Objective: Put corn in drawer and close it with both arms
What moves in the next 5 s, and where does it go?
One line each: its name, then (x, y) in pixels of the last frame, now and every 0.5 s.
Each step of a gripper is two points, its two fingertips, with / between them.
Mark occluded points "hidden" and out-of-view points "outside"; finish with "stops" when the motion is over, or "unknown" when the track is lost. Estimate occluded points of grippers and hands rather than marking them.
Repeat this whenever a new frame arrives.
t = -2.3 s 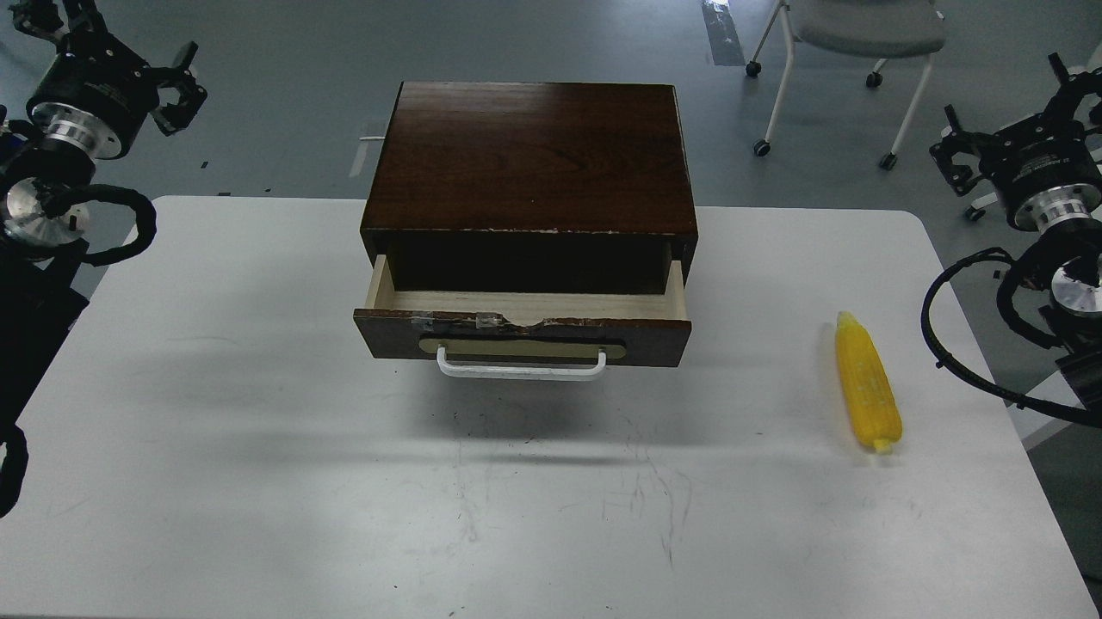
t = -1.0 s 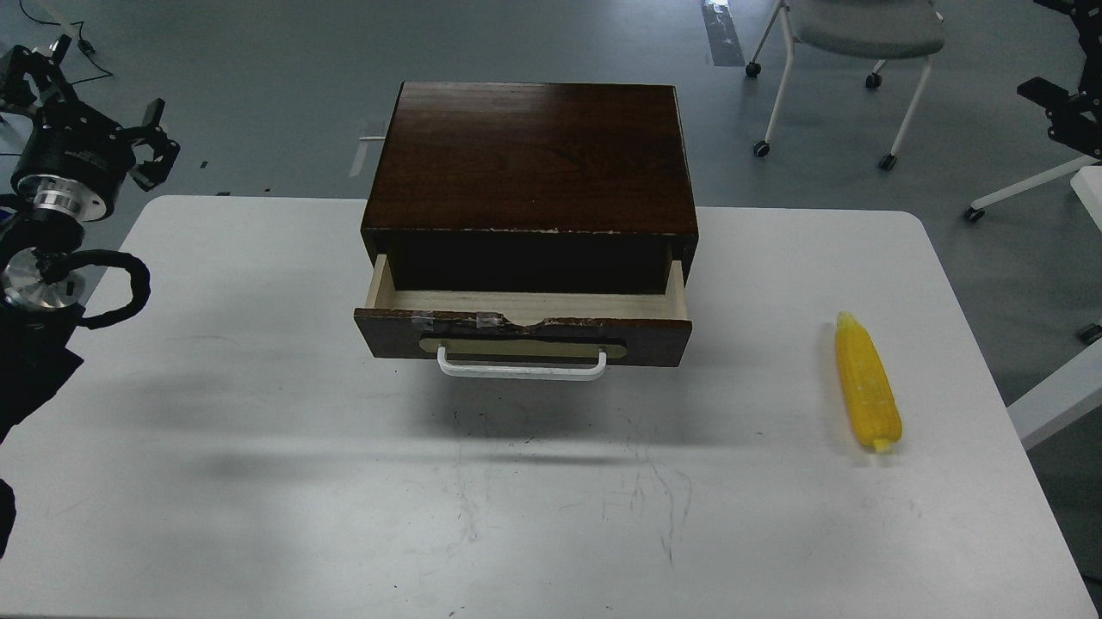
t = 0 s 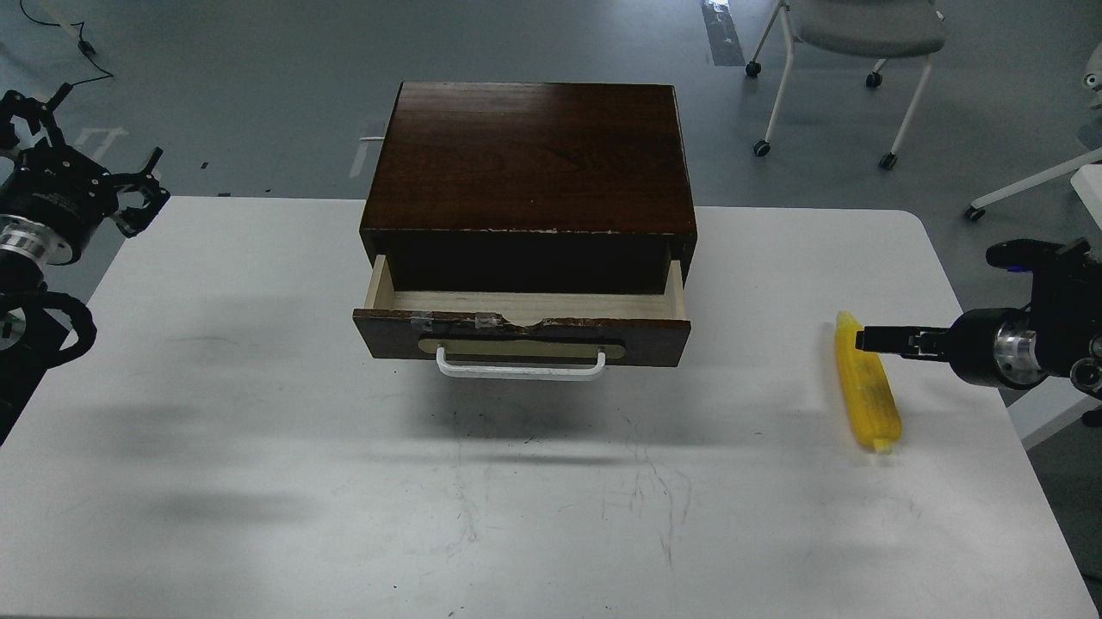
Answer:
yellow corn cob: (868, 382) (855, 383) (856, 354) (718, 231) (593, 153) (560, 219) (529, 255) (528, 272) (541, 283) stops
robot's left gripper: (55, 86)/(142, 143) (26, 90)/(117, 145) (16, 85)/(109, 140) outside/(29, 111) outside/(35, 117) outside outside outside outside outside outside
robot's right gripper: (861, 341)/(919, 350) (821, 380)/(856, 384) (840, 346)/(840, 346) (757, 49)/(757, 49) (602, 182)/(602, 182) (547, 268)/(547, 268) (539, 295)/(547, 251) (536, 298)/(546, 246) (488, 262)/(521, 183) outside/(705, 12) outside

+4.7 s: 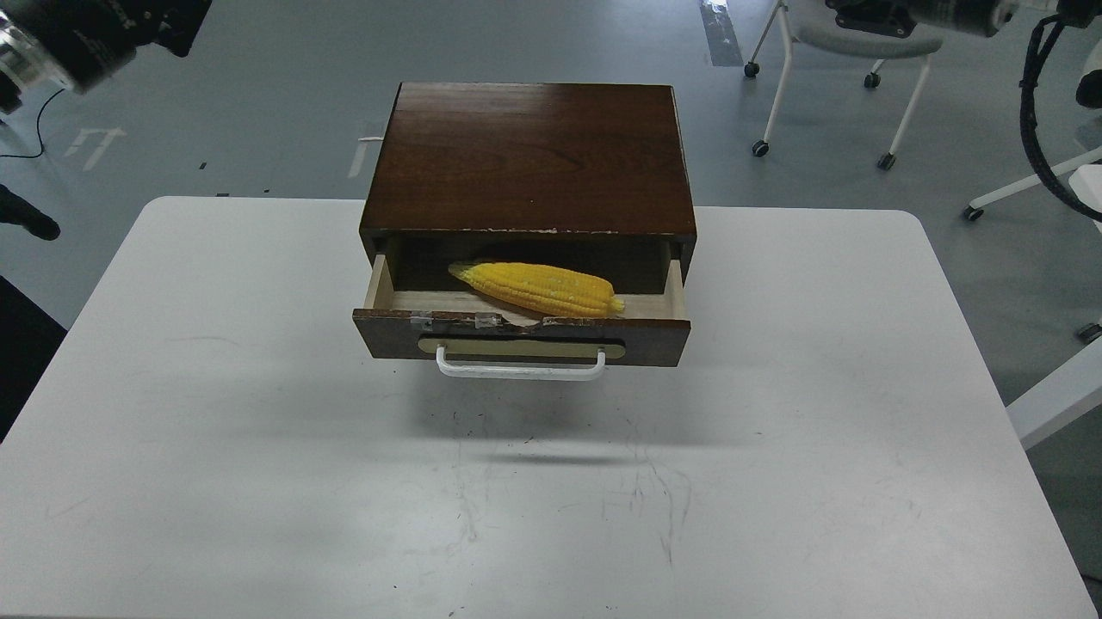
yellow corn cob: (539, 289) (539, 291) (539, 291) (539, 291) (539, 291) (539, 291) (539, 291) (539, 290) (537, 282) (534, 258) hidden
wooden drawer with white handle: (523, 313) (523, 313) (523, 313) (523, 313) (523, 313) (523, 313) (523, 313) (523, 313) (523, 304) (525, 285) (525, 273)
robot's left gripper: outside (518, 82)/(518, 82) (571, 294)/(571, 294) (575, 359)/(575, 359) (567, 373)/(567, 373) (546, 373)/(546, 373) (539, 375)/(539, 375) (534, 376)/(534, 376) (520, 353)/(520, 353) (490, 326)/(490, 326) (480, 306)/(480, 306)
robot's right gripper: outside outside outside/(1034, 76) outside/(1064, 69) outside/(1074, 68) stops

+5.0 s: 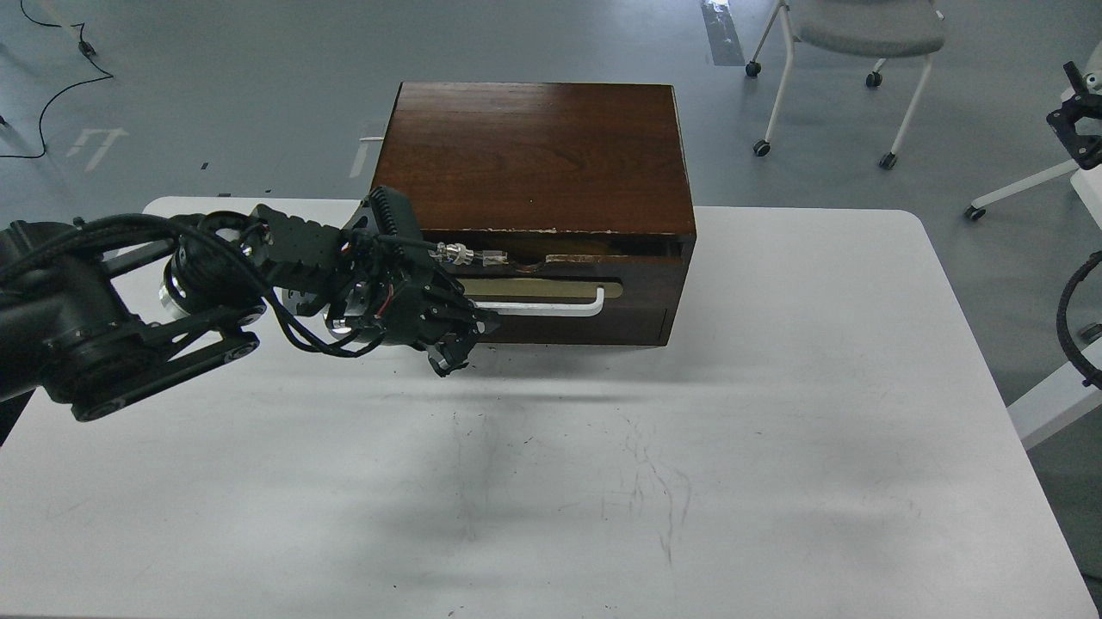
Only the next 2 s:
robot's left gripper: (480, 308)/(480, 308) (474, 295)/(474, 295) (477, 291)/(477, 291) (573, 221)/(533, 190) outside

